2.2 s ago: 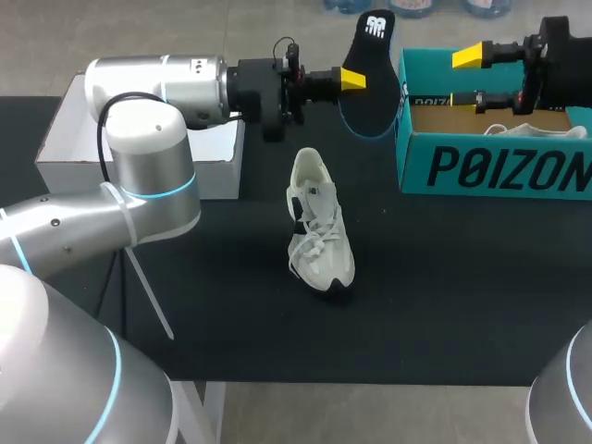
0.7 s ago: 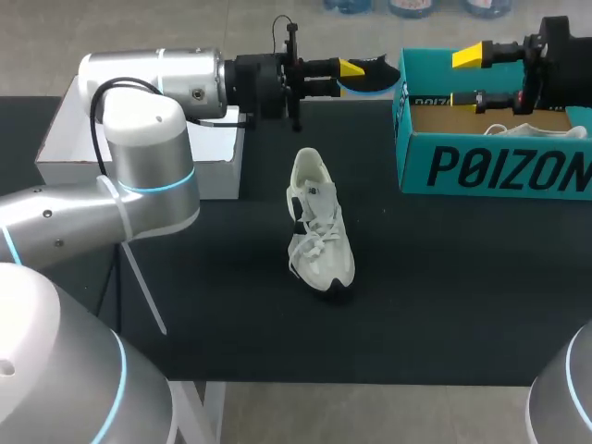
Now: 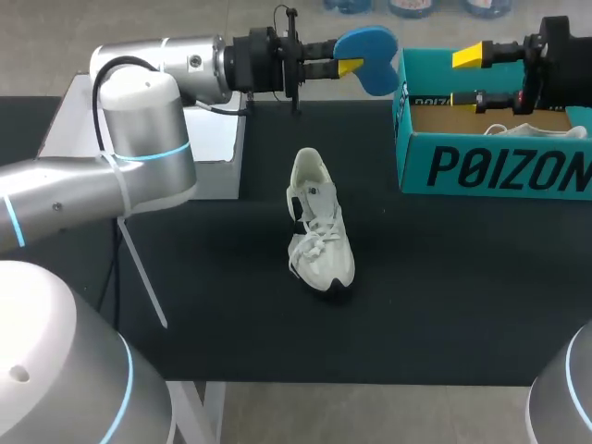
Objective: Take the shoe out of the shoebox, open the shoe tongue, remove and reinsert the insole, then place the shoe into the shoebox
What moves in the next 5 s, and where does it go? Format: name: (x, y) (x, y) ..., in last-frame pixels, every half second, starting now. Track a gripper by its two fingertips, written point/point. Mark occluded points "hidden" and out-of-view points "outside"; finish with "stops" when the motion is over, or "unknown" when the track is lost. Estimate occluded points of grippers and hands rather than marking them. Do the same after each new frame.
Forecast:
black and blue insole: (370, 57) (370, 57) (368, 62) (368, 65) (370, 68) (370, 72) (373, 76) (377, 83) (383, 93) (389, 100) (391, 99)
robot's left gripper: (362, 56)/(362, 58) (362, 53)/(362, 55) (359, 50)/(358, 51) (361, 47)/(361, 47) (361, 44)/(360, 44) (362, 48)/(362, 47) (361, 46)/(361, 44) (365, 52)/(364, 50) (375, 64)/(375, 63) (382, 73)/(382, 72) (383, 71)/(383, 69)
robot's right gripper: (452, 64)/(450, 98) (452, 64)/(450, 98) (452, 64)/(450, 98) (452, 64)/(450, 98) (452, 64)/(450, 98) (452, 64)/(450, 98) (452, 64)/(450, 98) (452, 64)/(450, 98) (438, 47)/(454, 82) (415, 36)/(450, 66) (391, 46)/(435, 73)

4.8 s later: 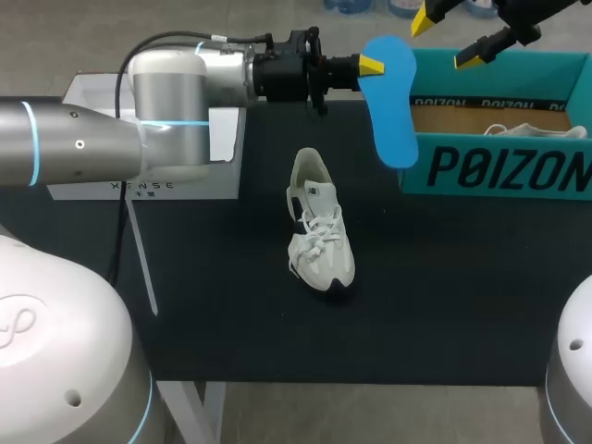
robot's right gripper: (412, 34)/(451, 62) (365, 46)/(418, 70) (354, 40)/(415, 44) (368, 46)/(430, 46) (363, 47)/(425, 48) (374, 50)/(436, 50) (359, 44)/(422, 43) (393, 34)/(454, 41) (412, 30)/(466, 47) (418, 44)/(465, 73) (423, 47)/(452, 86)

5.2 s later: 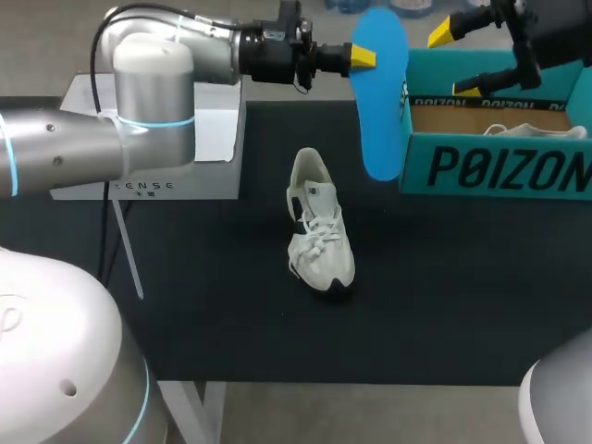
black and blue insole: (380, 91) (381, 87) (382, 71) (384, 57) (383, 54) (383, 49) (386, 47) (386, 44) (384, 38) (386, 51) (387, 53)
robot's left gripper: (374, 63)/(374, 62) (375, 61)/(376, 60) (378, 52)/(378, 52) (380, 40)/(380, 41) (377, 45)/(377, 46) (376, 47)/(376, 48) (379, 45)/(379, 47) (377, 48)/(377, 50) (378, 44)/(378, 46) (378, 53)/(378, 55) (379, 57)/(378, 59)
robot's right gripper: (429, 45)/(450, 88) (436, 47)/(448, 92) (433, 48)/(445, 93) (435, 49)/(447, 94) (435, 51)/(447, 97) (436, 50)/(448, 96) (438, 51)/(449, 97) (437, 50)/(448, 98) (438, 51)/(448, 98) (439, 38)/(441, 88) (417, 31)/(417, 79)

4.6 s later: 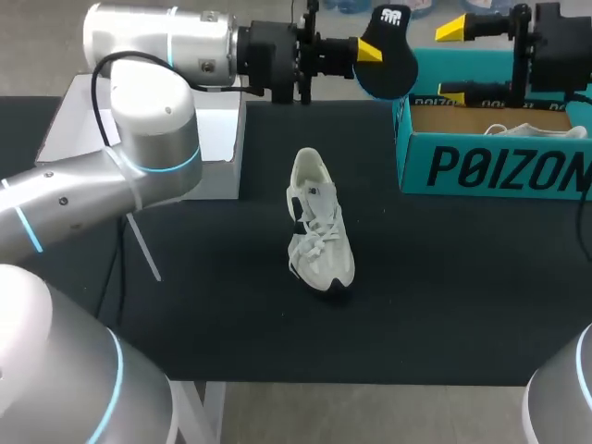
black and blue insole: (387, 55) (388, 53) (397, 46) (396, 46) (394, 46) (398, 43) (397, 40) (387, 38) (380, 34) (374, 29) (368, 24)
robot's left gripper: (380, 60)/(380, 62) (381, 62)/(380, 63) (389, 59)/(389, 61) (389, 57)/(389, 58) (389, 57)/(388, 62) (359, 45)/(355, 86) (306, 85)/(292, 135) (233, 102)/(214, 150) (173, 103)/(151, 148) (167, 108)/(145, 154) (167, 109)/(145, 154)
robot's right gripper: (436, 38)/(438, 86) (412, 35)/(412, 77) (396, 46)/(397, 65) (395, 54)/(396, 65) (396, 61)/(396, 64) (400, 56)/(400, 59) (399, 53)/(400, 56) (390, 52)/(390, 55) (382, 50)/(383, 53) (376, 51)/(376, 54) (368, 41)/(369, 43)

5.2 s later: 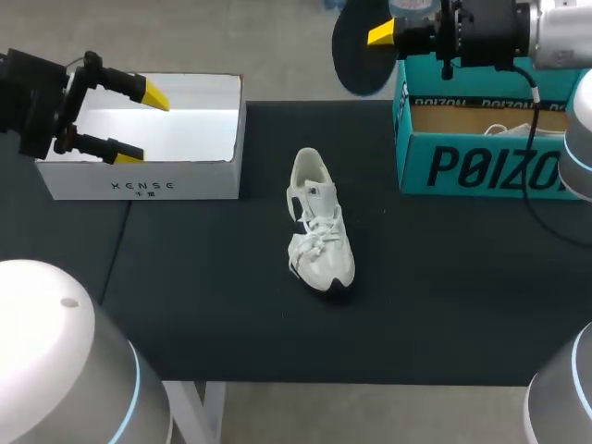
black and blue insole: (365, 22) (339, 28) (332, 28) (327, 43) (319, 58) (311, 72) (311, 82) (309, 99) (307, 113) (306, 123) (306, 126)
robot's right gripper: (368, 40)/(368, 42) (343, 50)/(344, 51) (337, 45)/(339, 46) (330, 70)/(331, 70) (318, 95)/(319, 96) (313, 98)/(315, 99) (311, 111)/(312, 112) (313, 124)/(313, 125) (310, 136)/(311, 136) (309, 144)/(310, 145) (310, 143)/(311, 143)

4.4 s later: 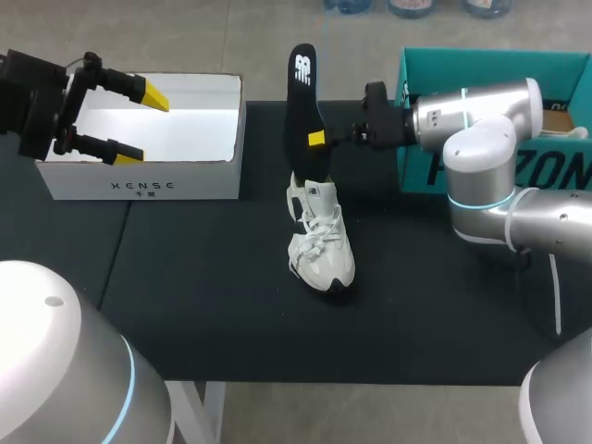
black and blue insole: (306, 122) (306, 126) (306, 129) (306, 134) (308, 141) (310, 148) (311, 155) (311, 163) (310, 167) (309, 183) (311, 189)
robot's right gripper: (309, 142)/(310, 142) (310, 145)/(311, 145) (308, 142)/(309, 142) (308, 155)/(309, 155) (311, 168)/(312, 168) (309, 162)/(317, 164) (311, 165)/(312, 166) (313, 172)/(317, 173) (311, 160)/(313, 161) (309, 171)/(311, 172) (309, 159)/(310, 159)

